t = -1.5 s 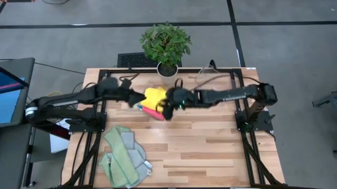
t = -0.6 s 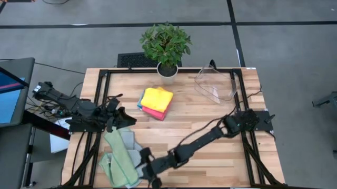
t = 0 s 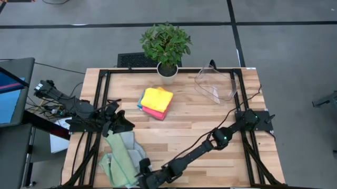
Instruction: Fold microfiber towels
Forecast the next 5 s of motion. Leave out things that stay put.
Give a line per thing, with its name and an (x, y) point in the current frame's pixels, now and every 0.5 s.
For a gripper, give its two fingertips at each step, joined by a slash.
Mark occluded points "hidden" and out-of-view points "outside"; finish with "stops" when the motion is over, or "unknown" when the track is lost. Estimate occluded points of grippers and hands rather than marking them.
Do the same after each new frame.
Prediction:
green microfiber towel: (118, 157) (118, 157) (118, 157) (121, 157) (138, 155) (150, 155) (154, 156) (156, 156) (156, 156) (158, 152) (163, 137)
gray microfiber towel: (132, 160) (132, 160) (132, 160) (133, 160) (139, 164) (144, 166) stops
robot's left gripper: (135, 126)/(134, 129) (136, 124)/(134, 127) (136, 123)/(135, 125) (136, 122)/(134, 125) (138, 120)/(136, 123) (150, 136)/(150, 141) (137, 152)/(136, 157) (133, 161)/(133, 167) (136, 168)/(135, 172) (136, 173)/(136, 173) (141, 134)/(141, 134)
robot's right gripper: (136, 184)/(134, 176) (137, 183)/(135, 177) (137, 177)/(136, 171) (134, 169)/(134, 168) (168, 154)/(168, 154) (187, 162)/(187, 162) (192, 169)/(193, 168) (190, 170)/(191, 169) (190, 170)/(190, 169) (190, 163)/(190, 162) (197, 137)/(198, 136)

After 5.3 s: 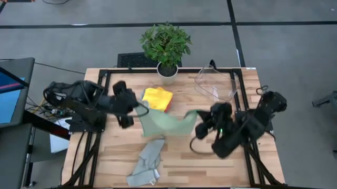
green microfiber towel: (166, 121) (169, 128) (172, 135) (173, 140) (171, 145) stops
robot's left gripper: (139, 106)/(139, 106) (135, 104)/(135, 104) (146, 142)/(146, 142) (146, 161)/(146, 161) (144, 167)/(144, 167) (143, 165)/(143, 167) (140, 165)/(141, 168) (145, 158)/(146, 161) (147, 149)/(148, 151) stops
robot's right gripper: (198, 111)/(198, 111) (203, 103)/(204, 103) (213, 145)/(214, 145) (212, 161)/(213, 160) (212, 156)/(217, 153) (192, 146)/(196, 142) (189, 145)/(194, 142) (190, 146)/(192, 143) (191, 146)/(192, 145) (201, 142)/(202, 141) (201, 147)/(206, 144)

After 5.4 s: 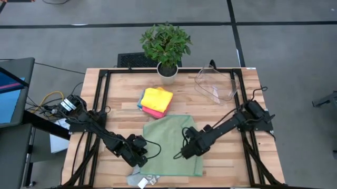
robot's left gripper: (146, 151)/(147, 152) (146, 151)/(147, 152) (146, 151)/(147, 152) (146, 151)/(147, 152) (146, 151)/(147, 152) (146, 151)/(147, 152) (147, 158)/(147, 159) (143, 150)/(144, 151) (133, 176)/(133, 177) (139, 180)/(139, 181) (143, 180)/(142, 182)
robot's right gripper: (196, 141)/(200, 136) (197, 138)/(201, 133) (202, 135)/(203, 134) (212, 139)/(215, 137) (217, 136)/(223, 134) (210, 143)/(214, 141) (206, 151)/(210, 148) (210, 149)/(215, 145) (211, 179)/(213, 171) (214, 186)/(214, 178) (215, 184)/(212, 176)

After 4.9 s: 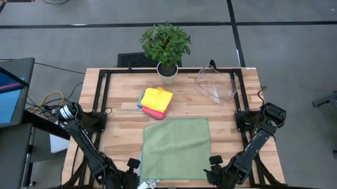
robot's left gripper: (141, 183)/(140, 184) (143, 179)/(140, 186) (145, 176)/(142, 185) (143, 174)/(140, 182) (141, 171)/(140, 175) (139, 175)/(139, 176) stops
robot's right gripper: (215, 184)/(212, 176) (213, 183)/(209, 173) (210, 181)/(208, 170) (209, 180)/(207, 170) (209, 179)/(208, 170) (209, 178)/(208, 173) (208, 179)/(207, 173) outside/(213, 182) (210, 187)/(209, 178) (211, 181)/(211, 178) (212, 184)/(212, 183)

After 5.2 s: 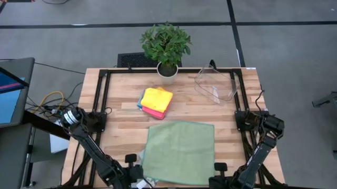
green microfiber towel: (180, 153) (181, 149) (182, 142) (183, 139) (183, 136) stops
robot's left gripper: (141, 175)/(141, 175) (144, 170)/(144, 170) (148, 147)/(148, 147) (149, 132)/(149, 132) (150, 129)/(150, 129) (152, 130)/(152, 132) (153, 128)/(156, 134) (162, 142)/(164, 147) stops
robot's right gripper: (213, 184)/(213, 183) (214, 175)/(214, 174) (220, 149)/(220, 148) (217, 133)/(217, 132) (214, 128)/(215, 127) (213, 129)/(215, 125) (214, 132)/(220, 128) (215, 150)/(222, 147) (213, 151)/(221, 149) (213, 150)/(215, 149) (216, 148)/(216, 148)

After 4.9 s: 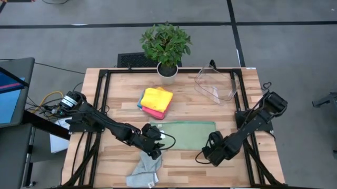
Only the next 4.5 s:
green microfiber towel: (183, 135) (180, 135) (174, 134) (172, 134) stops
robot's left gripper: (162, 139)/(164, 145) (162, 139)/(164, 145) (162, 140)/(164, 145) (162, 140)/(164, 145) (162, 140)/(164, 145) (162, 141)/(164, 147) (149, 140)/(151, 144) (140, 145)/(142, 151) stops
robot's right gripper: (216, 148)/(216, 148) (204, 146)/(204, 145) (190, 148)/(190, 148) (182, 145)/(182, 145) (178, 148)/(178, 147) (175, 146)/(178, 143) (168, 146)/(171, 140) (157, 151)/(158, 142) (149, 150)/(149, 141) (150, 149)/(151, 142)

